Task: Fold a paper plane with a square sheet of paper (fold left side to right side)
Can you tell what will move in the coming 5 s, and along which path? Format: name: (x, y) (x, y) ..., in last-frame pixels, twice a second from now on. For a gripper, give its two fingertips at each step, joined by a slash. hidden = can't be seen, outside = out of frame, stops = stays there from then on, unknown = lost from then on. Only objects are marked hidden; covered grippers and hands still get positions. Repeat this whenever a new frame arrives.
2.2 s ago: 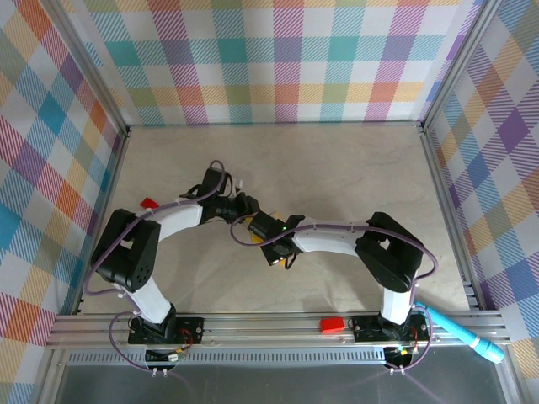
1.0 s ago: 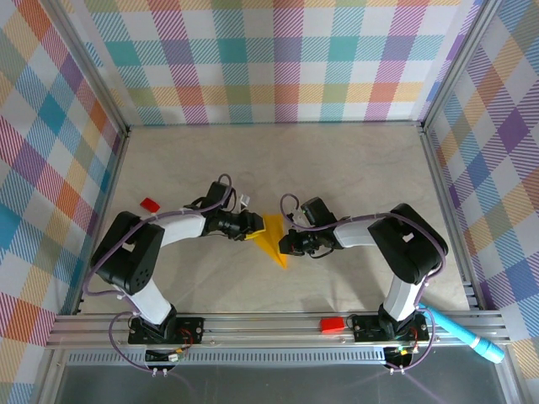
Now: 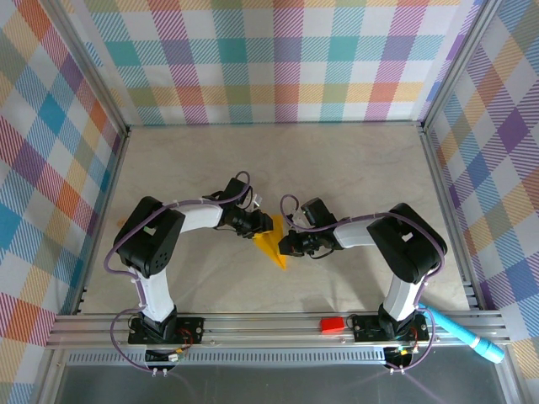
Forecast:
robot's right gripper: (278, 252)/(279, 252) (277, 244)/(282, 245) (276, 236)/(282, 237) (276, 238)/(283, 240) (278, 239)/(281, 240) stops

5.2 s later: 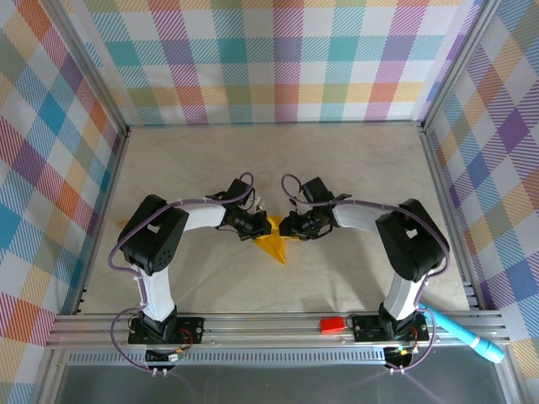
robot's right gripper: (281, 235)/(287, 236) (283, 246)/(283, 246) (277, 260)/(277, 260) (279, 263)/(279, 263) (279, 266)/(279, 266) (279, 267)/(279, 267) (281, 271)/(282, 271) (282, 262)/(282, 262) (274, 248)/(275, 248) (277, 252)/(277, 252) (277, 253)/(278, 253)

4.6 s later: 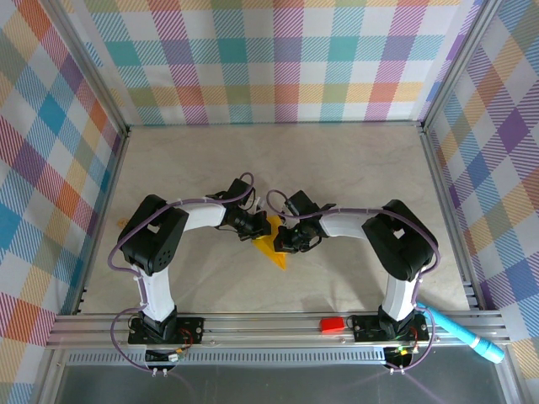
robot's left gripper: (270, 235)/(270, 235) (268, 232)/(268, 232) (273, 238)/(273, 238) (273, 240)/(273, 240) (272, 239)/(272, 239) (270, 228)/(270, 228) (264, 212)/(264, 212) (253, 200)/(253, 200) (270, 219)/(270, 219) (273, 228)/(273, 228) (273, 228)/(273, 228)

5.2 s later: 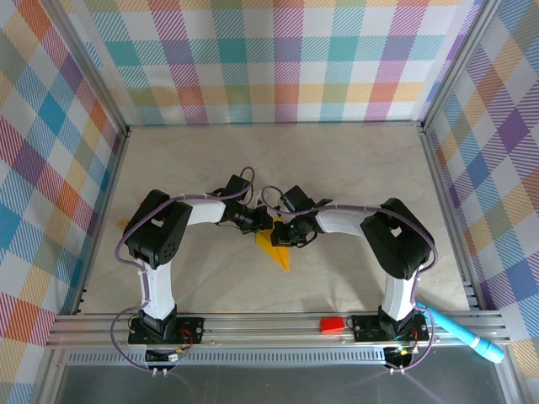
yellow folded paper: (274, 239) (274, 239) (274, 239) (274, 239) (274, 239) (273, 238) (278, 227) (283, 216) (288, 205) (276, 197) (277, 196)
robot's left gripper: (273, 228)/(273, 228) (272, 228)/(272, 228) (272, 228)/(272, 228) (271, 228)/(272, 228) (271, 228)/(271, 228) (270, 226)/(270, 226) (261, 201)/(266, 200) (241, 201)/(248, 199) (239, 184)/(248, 183) (265, 183)/(270, 184) (274, 181)/(275, 181)
robot's right gripper: (274, 245)/(274, 245) (276, 249)/(276, 249) (278, 254)/(279, 254) (283, 261)/(283, 261) (288, 267)/(288, 267) (292, 271)/(293, 271) (288, 244)/(297, 244) (279, 236)/(282, 236) (295, 207)/(295, 207) (290, 199)/(290, 198) (287, 201)/(287, 201)

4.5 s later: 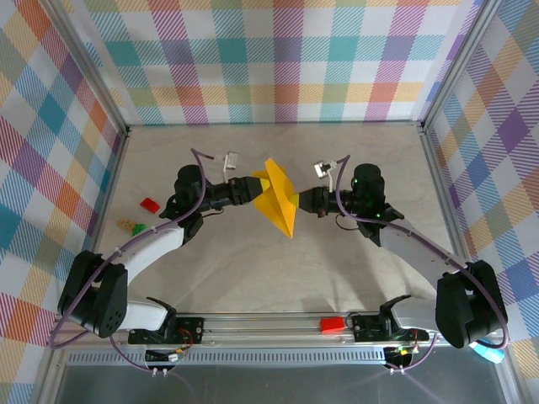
yellow folded paper: (276, 197) (277, 196) (278, 195) (281, 192) (282, 192) (287, 190) (296, 212) (296, 221) (294, 226) stops
robot's left gripper: (265, 183)/(270, 184) (274, 181)/(275, 181) (275, 178)/(275, 178) (279, 174)/(279, 174) (281, 173)/(281, 173) (253, 165)/(258, 167) (194, 177)/(211, 177) (181, 182)/(199, 181) (196, 186)/(215, 185) (248, 213)/(262, 210) (281, 215)/(289, 213)
robot's right gripper: (290, 198)/(290, 198) (287, 202)/(287, 201) (298, 206)/(307, 200) (291, 214)/(295, 209) (294, 201)/(295, 200) (300, 200)/(300, 200) (301, 215)/(301, 215) (298, 226)/(301, 223) (290, 227)/(306, 219) (307, 221)/(333, 225) (315, 215)/(336, 226)

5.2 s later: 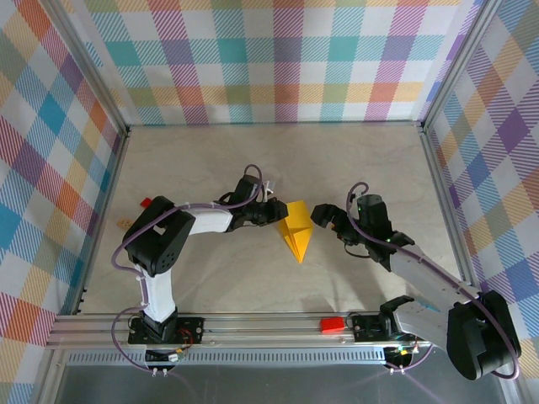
yellow folded paper: (295, 228) (274, 214) (275, 222) (276, 228) (276, 232) (278, 243) (282, 244) (282, 243) (283, 243) (285, 245) (287, 247)
robot's left gripper: (286, 214)/(289, 213) (262, 194)/(262, 194) (265, 205)/(265, 205) (265, 211)/(265, 211) (265, 216)/(265, 216) (258, 230)/(263, 229) (271, 242)/(279, 247) (277, 253)/(287, 261) (279, 252)/(288, 260) (283, 256)/(286, 259) (287, 263)/(287, 263)
robot's right gripper: (313, 214)/(333, 225) (299, 222)/(312, 226) (284, 218)/(291, 220) (284, 208)/(288, 208) (284, 209)/(284, 209) (288, 223)/(288, 223) (293, 222)/(294, 223) (295, 223)/(295, 223) (295, 223)/(295, 223) (295, 223)/(295, 224) (298, 228)/(301, 229)

